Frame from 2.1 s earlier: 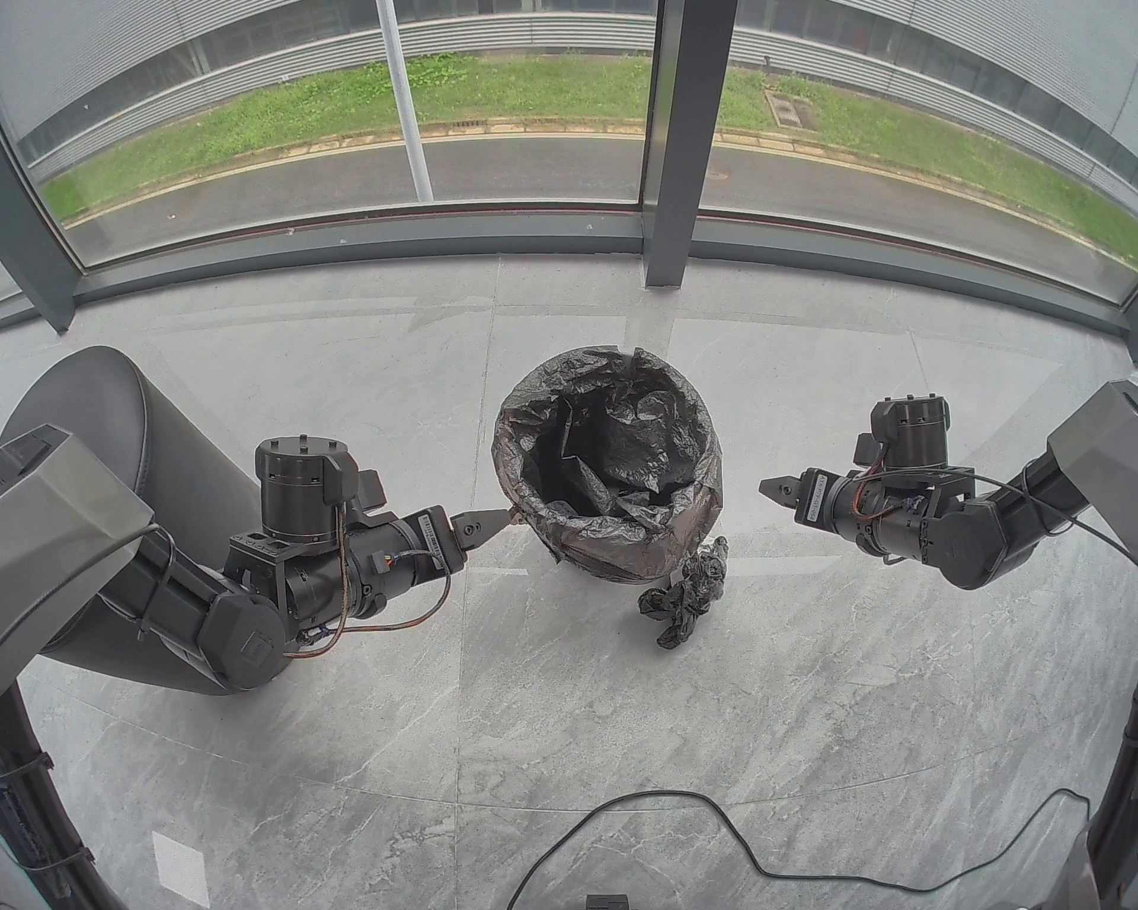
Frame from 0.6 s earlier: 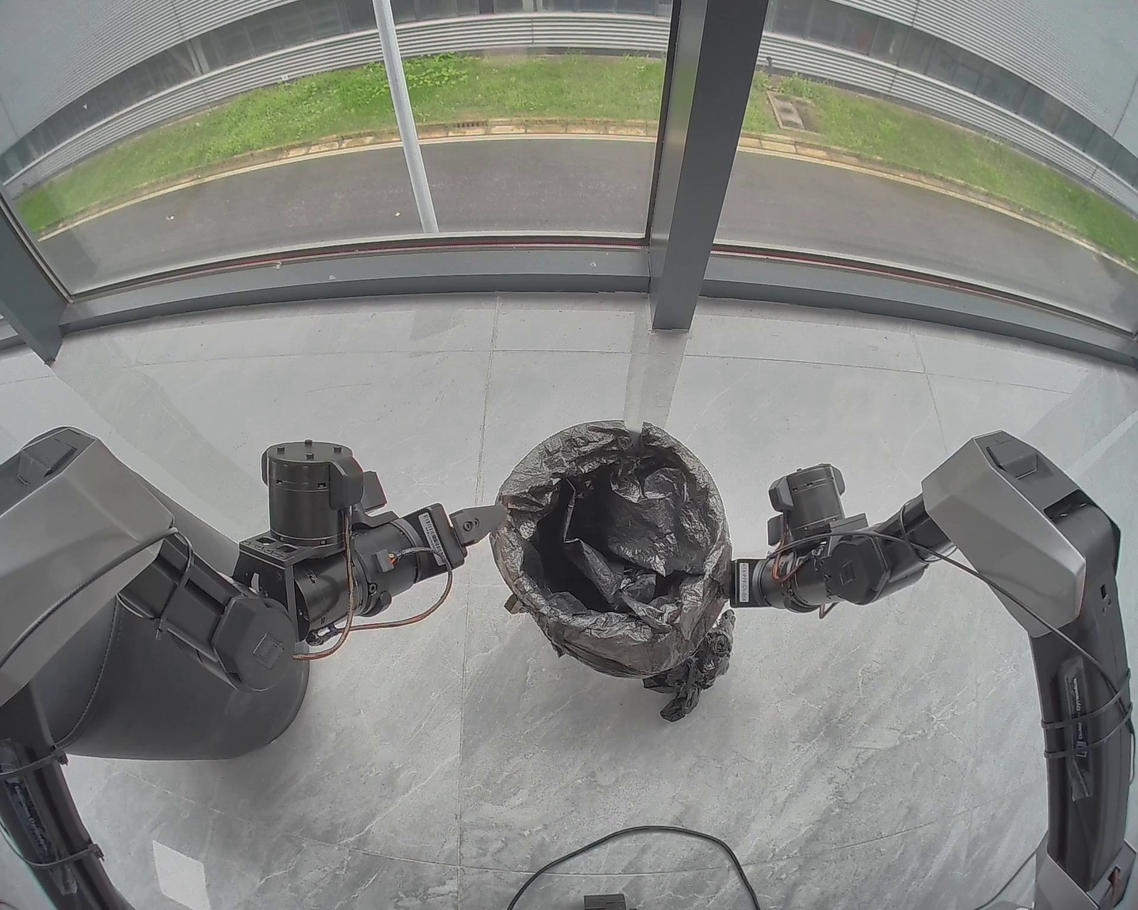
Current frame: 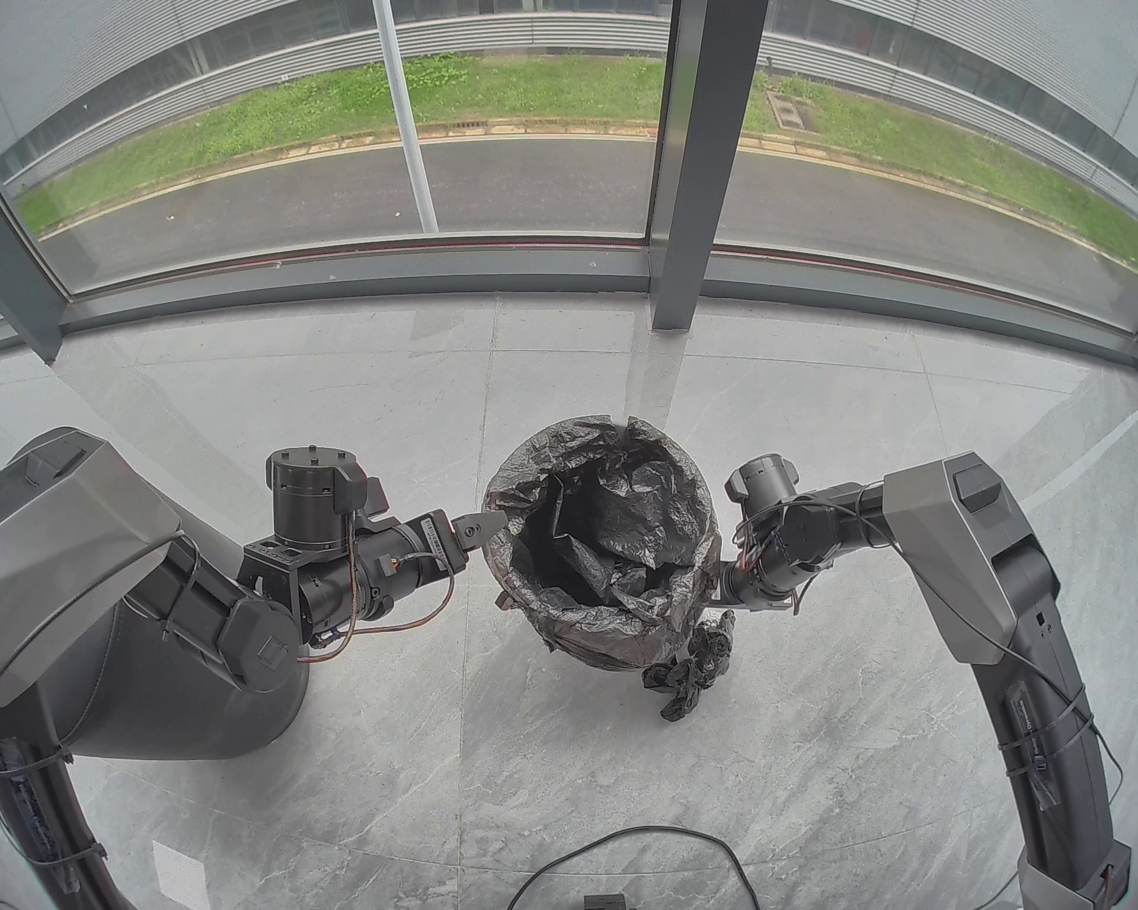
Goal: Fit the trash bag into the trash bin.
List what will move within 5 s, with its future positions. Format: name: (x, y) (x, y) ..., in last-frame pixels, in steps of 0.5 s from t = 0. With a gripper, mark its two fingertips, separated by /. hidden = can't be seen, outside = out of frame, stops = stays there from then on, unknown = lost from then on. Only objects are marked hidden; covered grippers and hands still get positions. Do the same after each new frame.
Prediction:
trash bin with black liner: (601, 542) (602, 542) (603, 542) (603, 542) (603, 542) (603, 542) (603, 542) (603, 542) (593, 535) (583, 525) (581, 519)
crumpled black plastic bag: (692, 665) (690, 696) (714, 740) (720, 750) (720, 750) (716, 751) (706, 754) (698, 761) (710, 746) (720, 695) (700, 610)
white printed plastic bag: hidden (677, 656) (680, 698) (681, 709) (681, 709) (682, 707) (684, 703) (676, 707) (679, 689) (682, 623) (664, 520)
robot's right gripper: (683, 612)/(750, 615) (696, 707)/(763, 706) (716, 766)/(787, 761) (706, 796)/(779, 789) (693, 764)/(759, 748) (685, 757)/(744, 729) (679, 763)/(736, 731) (709, 750)/(716, 746) (720, 742)/(724, 740) (753, 670)/(759, 666) (727, 576)/(733, 572)

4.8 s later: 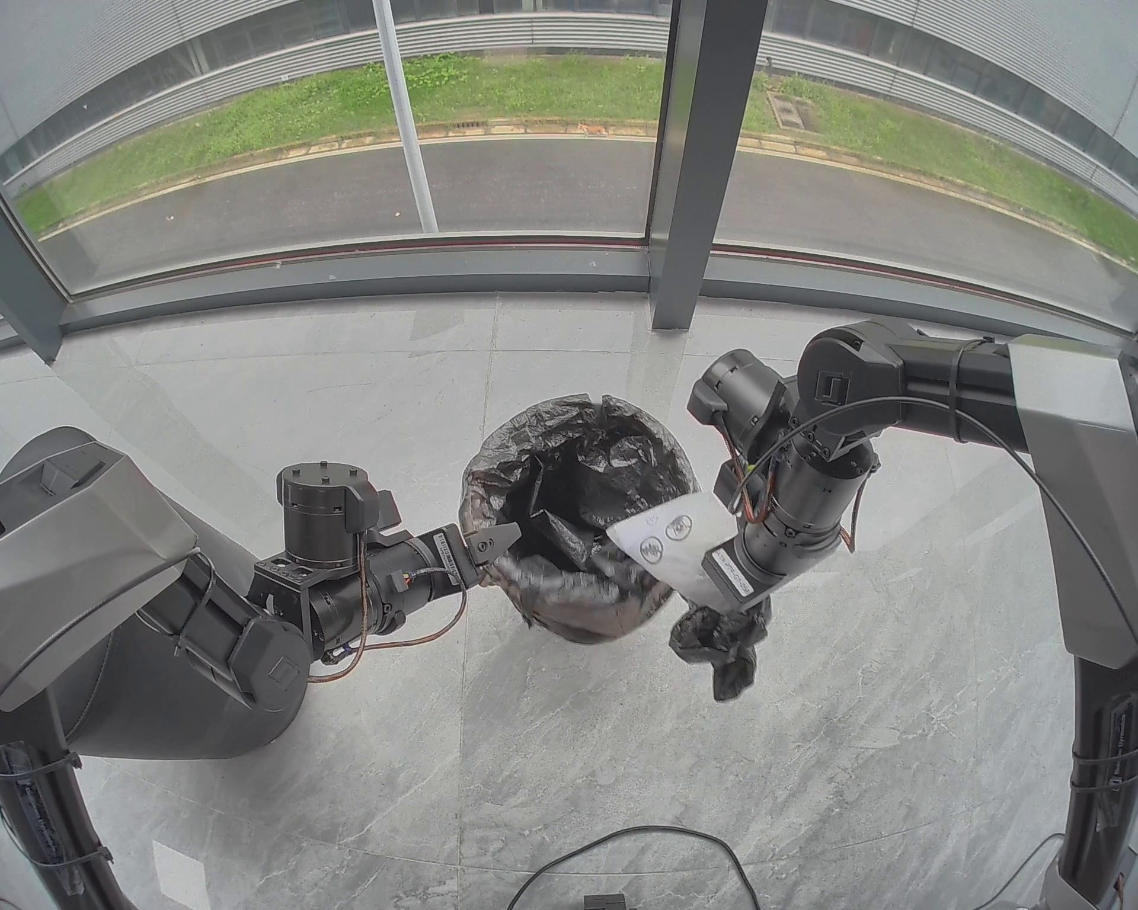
trash bin with black liner: (580, 519) (584, 519) (585, 519) (585, 519) (585, 519) (585, 519) (585, 519) (588, 542) (592, 570) (596, 599) (596, 596)
crumpled black plastic bag: (720, 640) (670, 566) (650, 551) (637, 550) (625, 549) (622, 549) (621, 549) (621, 575) (621, 606) (621, 638) (618, 645)
white printed plastic bag: (679, 549) (641, 477) (624, 465) (613, 468) (602, 472) (600, 475) (601, 478) (600, 503) (600, 535) (599, 567) (605, 573)
robot's right gripper: (743, 608)/(749, 604) (713, 557)/(719, 554) (639, 490)/(645, 488) (604, 517)/(680, 490) (590, 507)/(676, 480) (576, 540)/(656, 514) (593, 503)/(676, 475) (585, 505)/(670, 477) (558, 547)/(640, 515) (556, 577)/(638, 548) (579, 619)/(655, 591)

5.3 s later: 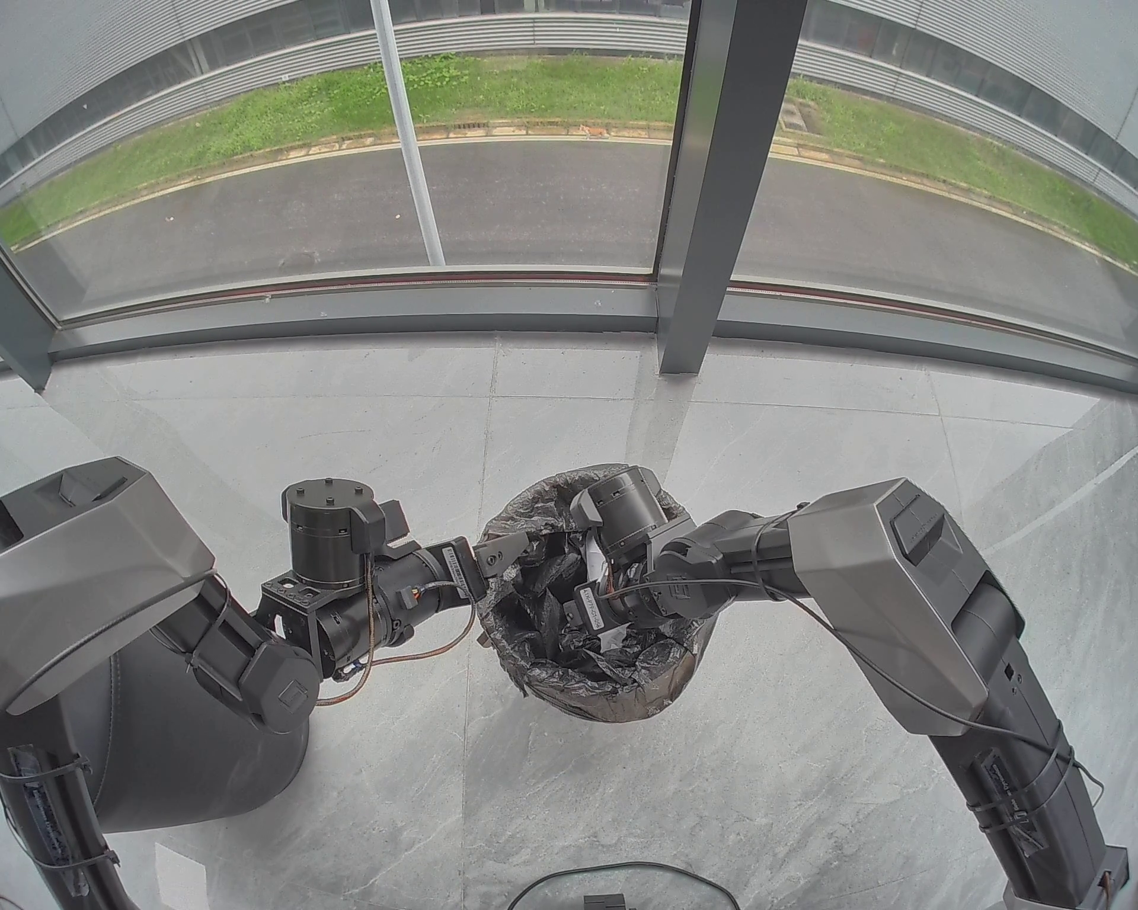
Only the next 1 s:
robot's right gripper: (576, 618)/(652, 588) (573, 610)/(651, 567) (739, 709)/(828, 651)

